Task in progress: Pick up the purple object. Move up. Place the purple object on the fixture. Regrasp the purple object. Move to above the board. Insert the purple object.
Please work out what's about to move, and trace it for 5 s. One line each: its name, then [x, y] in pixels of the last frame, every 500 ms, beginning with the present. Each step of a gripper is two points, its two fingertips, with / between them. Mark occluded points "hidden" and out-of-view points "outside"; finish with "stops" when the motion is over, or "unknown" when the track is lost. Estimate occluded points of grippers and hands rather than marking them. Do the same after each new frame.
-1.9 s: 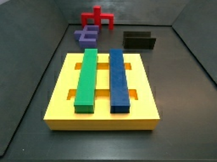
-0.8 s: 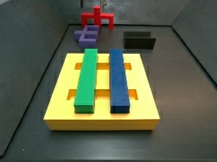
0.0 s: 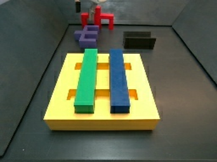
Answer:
purple three-pronged block: [87, 36] [87, 36] [87, 36] [87, 36] [87, 36] [87, 36] [88, 36] [88, 35] [88, 35] [88, 34] [87, 29]
white two-finger gripper: [78, 13]/[91, 20] [82, 17]/[89, 25] [83, 21]/[85, 30] [81, 25]/[78, 35] [80, 28]/[77, 39] [80, 30]/[77, 41] [80, 32]/[78, 41] [80, 33]/[78, 40] [80, 35]/[78, 40] [79, 33]/[78, 37] [78, 27]/[76, 32]

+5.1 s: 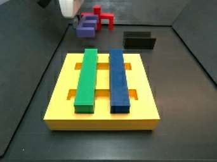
purple three-pronged block: [86, 25] [85, 24] [85, 24] [90, 22] [94, 20] [100, 18] [108, 17] [115, 17] [119, 17] [122, 18] [123, 19]
white two-finger gripper: [77, 23]/[75, 28] [76, 22]/[75, 27] [76, 22]/[75, 27] [80, 21]/[79, 26] [84, 20]/[83, 25] [90, 19]/[90, 23] [96, 18]/[98, 22] [102, 18]/[106, 22] [107, 19]/[112, 22] [110, 19]/[117, 23] [113, 20]/[122, 23]

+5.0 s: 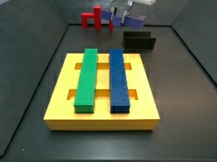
purple three-pronged block: [123, 19] [124, 19] [125, 21] [131, 23] [137, 27] [140, 31] [139, 32] [139, 33] stops
white two-finger gripper: [113, 20]/[122, 23] [114, 20]/[124, 22] [118, 20]/[129, 22] [125, 23]/[136, 25] [133, 26]/[144, 27] [138, 29]/[148, 30] [137, 29]/[147, 30] [136, 30]/[150, 30] [133, 28]/[155, 29] [134, 26]/[157, 27] [134, 24]/[157, 25]

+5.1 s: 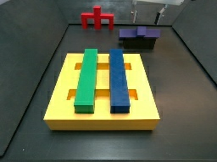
purple three-pronged block: [139, 34] [139, 34] [139, 34] [139, 34] [139, 34] [139, 34] [139, 34] [139, 34] [140, 33] [141, 33] [144, 18]
white two-finger gripper: [134, 23]/[156, 25] [133, 24]/[155, 25] [131, 26]/[154, 25] [130, 31]/[153, 30] [129, 32]/[153, 32] [130, 32]/[153, 32] [131, 32]/[152, 32] [132, 33]/[151, 33] [136, 32]/[147, 32] [137, 32]/[148, 32] outside

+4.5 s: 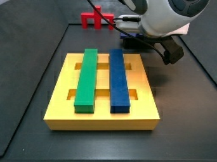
purple three-pronged block: [141, 33] [144, 18] [147, 4] hidden hidden hidden [109, 0] [108, 17] [106, 46] [104, 65] [103, 70]
white two-finger gripper: [137, 32]/[148, 32] outside outside outside outside outside outside outside outside [94, 60]/[116, 60] [93, 65]/[114, 65]

